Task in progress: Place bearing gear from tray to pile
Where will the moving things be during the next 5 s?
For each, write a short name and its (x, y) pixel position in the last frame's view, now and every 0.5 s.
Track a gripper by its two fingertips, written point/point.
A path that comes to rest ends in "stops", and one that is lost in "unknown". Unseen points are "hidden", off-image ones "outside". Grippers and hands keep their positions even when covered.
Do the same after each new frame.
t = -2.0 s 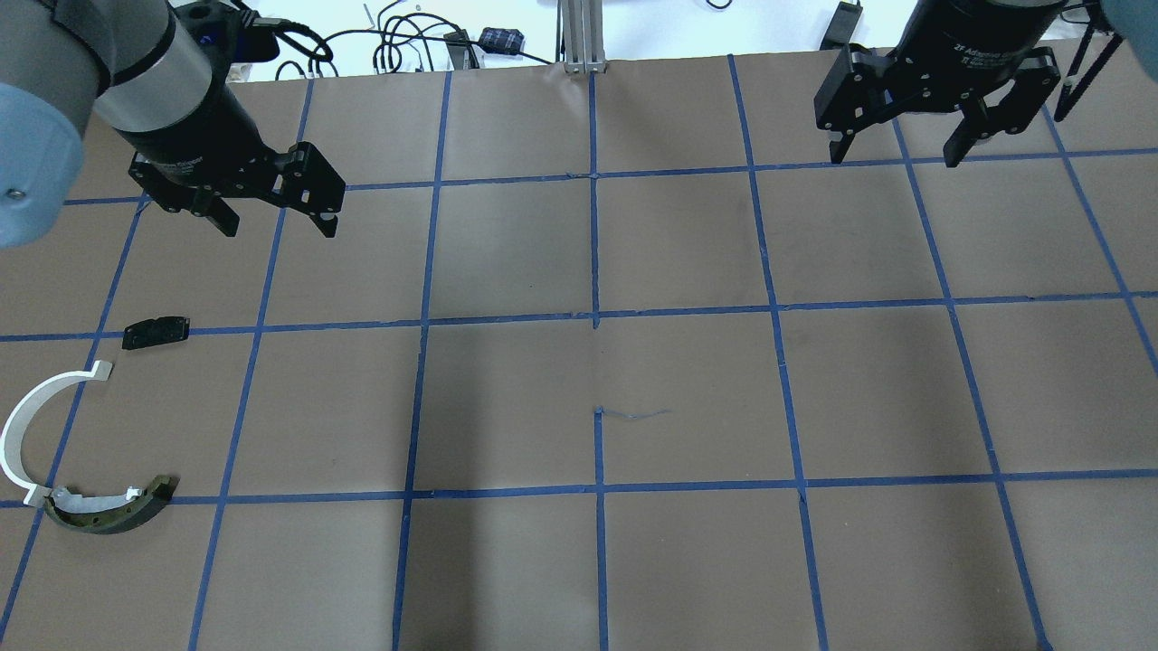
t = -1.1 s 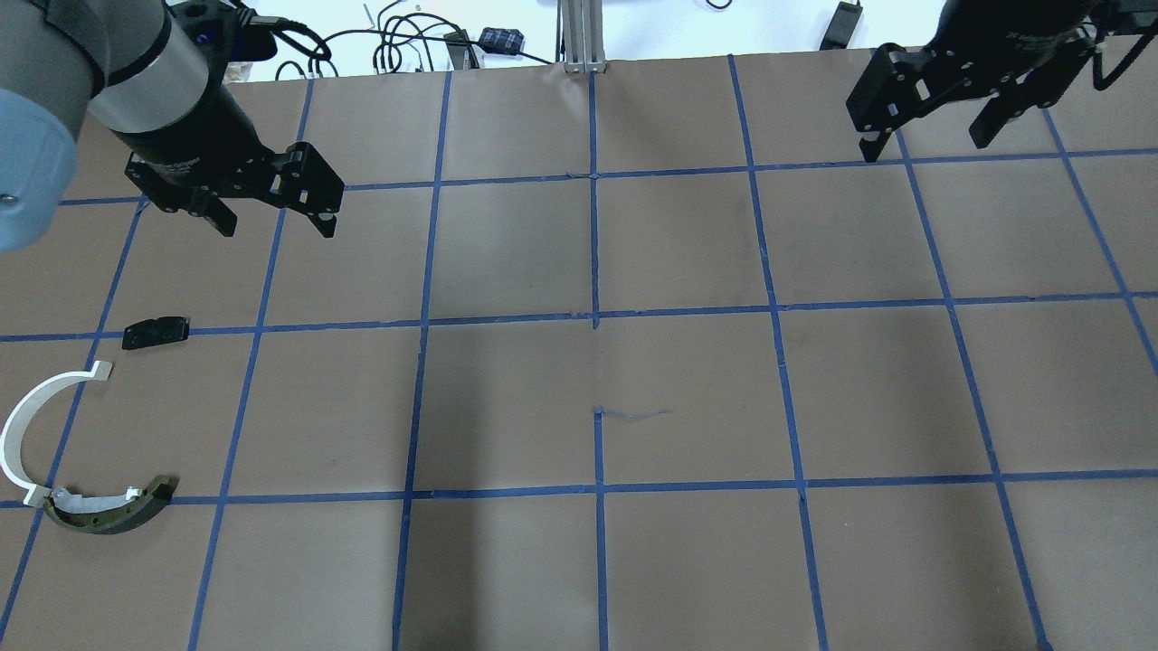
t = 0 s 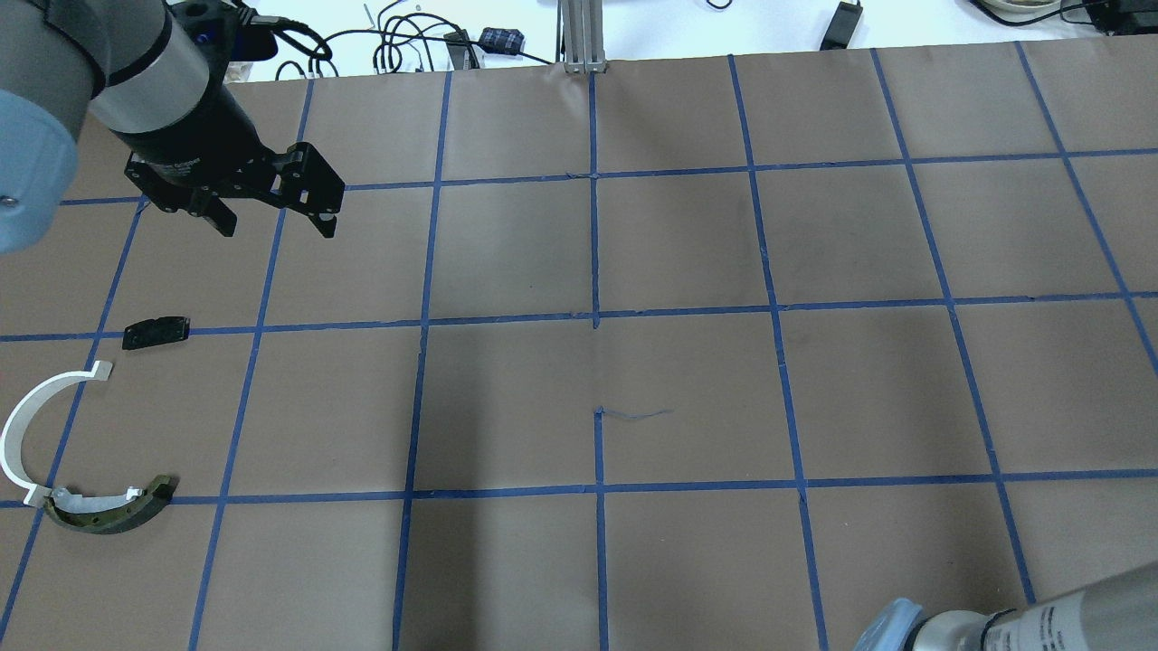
small black bearing gear: hidden hidden hidden hidden hidden hidden hidden hidden hidden (897, 190) (687, 247)
robot's right gripper: outside outside outside outside outside outside outside outside outside (918, 185)/(932, 175) (692, 243)/(708, 237)

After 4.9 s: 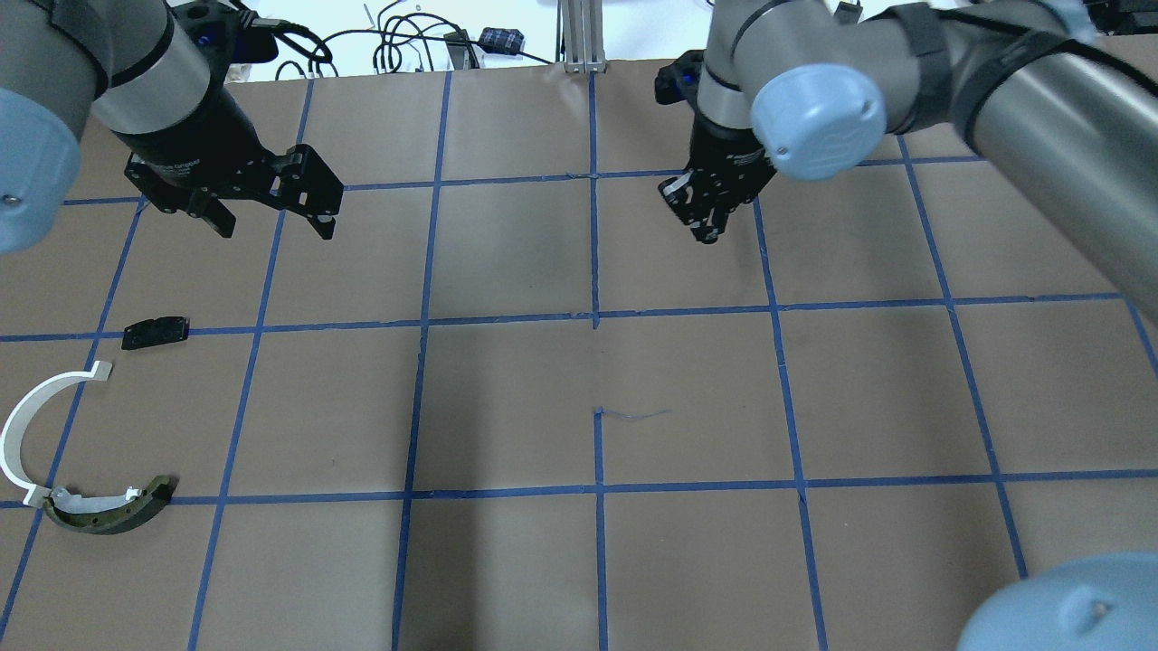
small black bearing gear: (706, 235) (607, 301) (586, 322) (580, 325) stops
robot's left gripper: (237, 230)/(328, 231) (224, 223)/(316, 223) (237, 234)/(326, 233) (286, 237)/(369, 235) (438, 242)/(510, 242) (518, 280)/(583, 284) (541, 307)/(603, 315) (548, 323)/(605, 332) (555, 329)/(598, 335) (558, 331)/(596, 336) (568, 332)/(591, 336)
robot's right gripper: (722, 230)/(739, 224) (618, 300)/(634, 296) (619, 288)/(657, 277) (784, 233)/(835, 206) (1073, 233)/(1106, 192) outside outside outside outside outside outside

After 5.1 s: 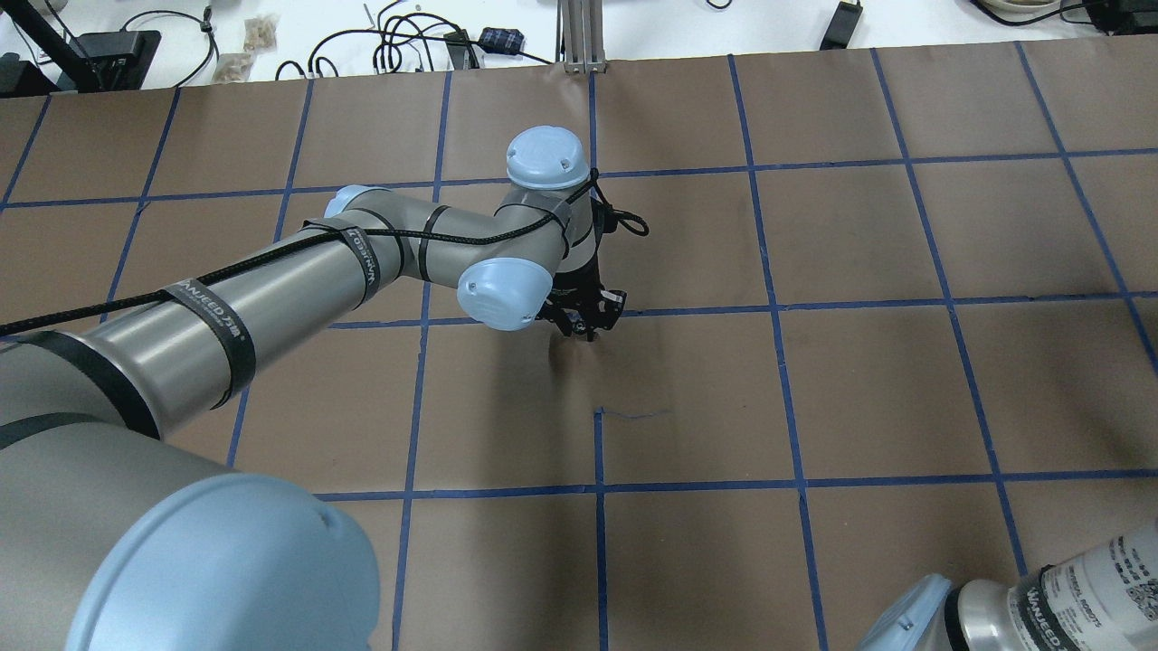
small black bearing gear: (579, 329) (556, 308) (409, 259) (198, 287) (126, 356) (87, 403) (108, 404) (125, 405) stops
small black bearing gear: hidden hidden hidden (887, 239) (712, 282) (589, 315) (583, 323) stops
robot's left gripper: (568, 332)/(591, 336) (553, 311)/(569, 312) (406, 259)/(422, 259) (196, 294)/(211, 295) (89, 380)/(104, 379) (88, 409)/(102, 408) (106, 410)/(119, 409) (100, 397)/(134, 395) (138, 320)/(195, 323) (339, 267)/(402, 273) (488, 280)/(549, 291)
robot's right gripper: outside outside outside (907, 238)/(924, 228) (679, 277)/(696, 272) (599, 315)/(616, 312) (592, 289)/(629, 283) (682, 209)/(747, 197) (783, 168)/(879, 159) (797, 176)/(892, 167) (811, 153)/(908, 143)

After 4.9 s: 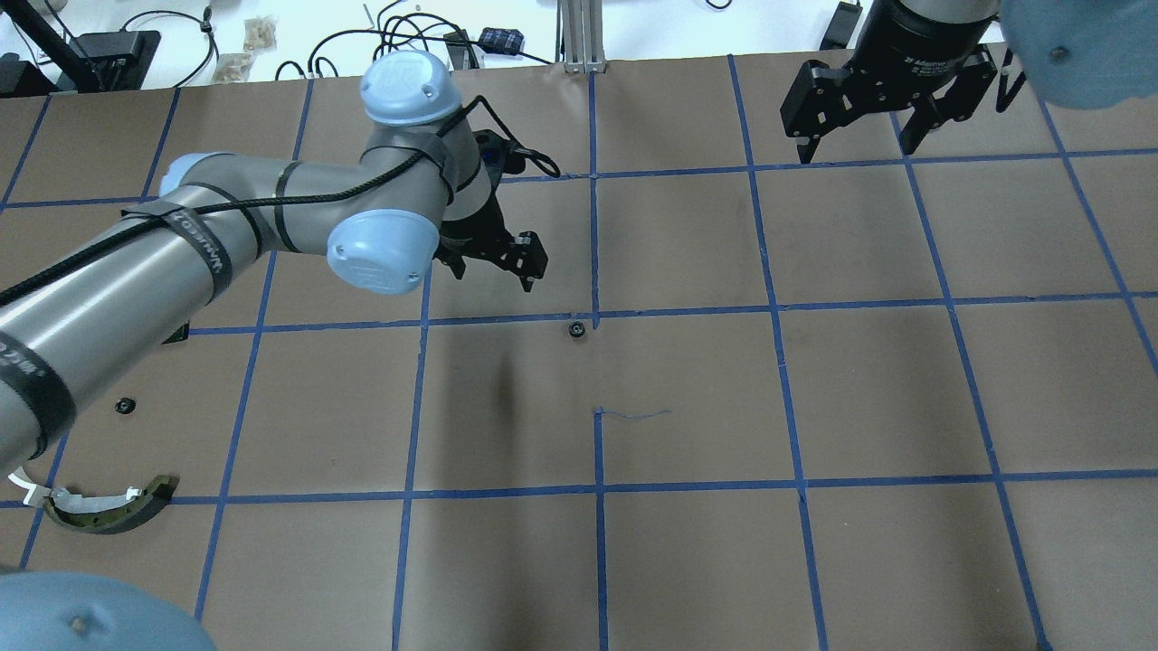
small black bearing gear: (577, 329) (577, 329) (577, 329) (577, 329) (577, 329) (577, 329) (532, 301) (352, 273) (192, 312) (123, 371) (124, 384)
robot's left gripper: (469, 275)/(531, 286) (532, 301)/(592, 313) (544, 315)/(598, 327) (555, 322)/(591, 331) (556, 325)/(593, 333) (570, 330)/(588, 334) (541, 302)/(557, 305) (343, 256)/(359, 257) (174, 324)/(189, 324) (120, 377)/(135, 376) (127, 391)/(142, 389)
robot's right gripper: (810, 156)/(907, 145) (802, 127)/(900, 128) (798, 123)/(896, 129) stops

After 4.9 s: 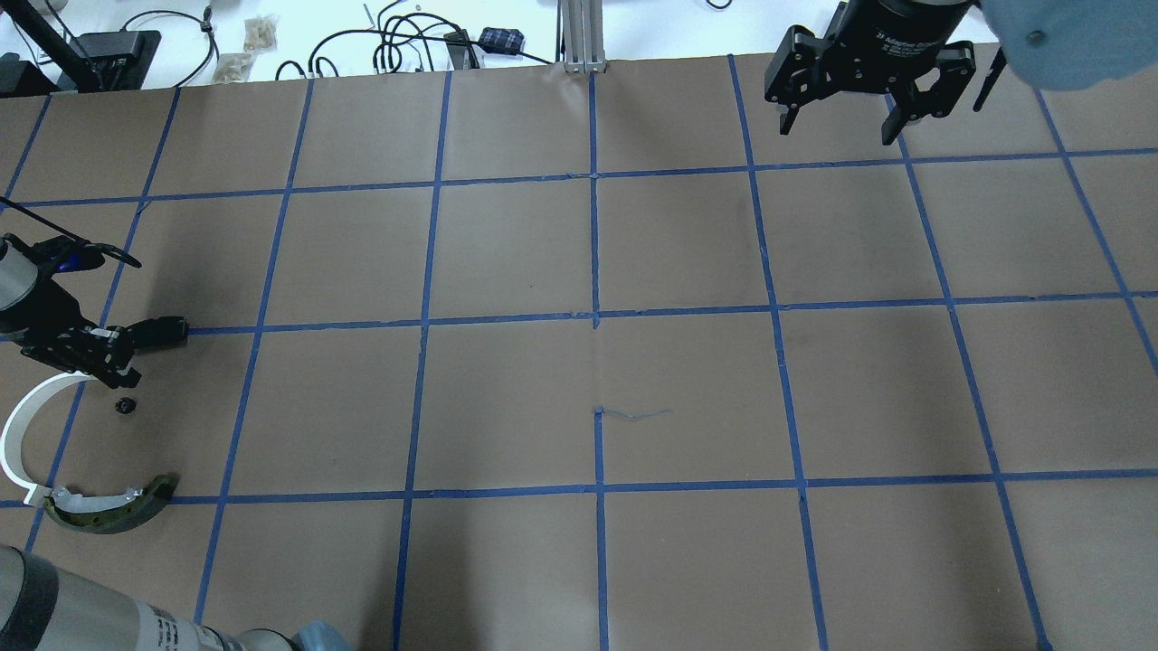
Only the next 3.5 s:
small black bearing gear: (123, 382) (128, 396) (133, 400) (143, 405) stops
robot's left gripper: (126, 389)/(140, 388) (126, 400)/(140, 398) (128, 403)/(142, 402) (116, 399)/(148, 397) (82, 351)/(145, 345) (71, 247)/(152, 238) (153, 213)/(246, 209) (249, 247)/(339, 247)

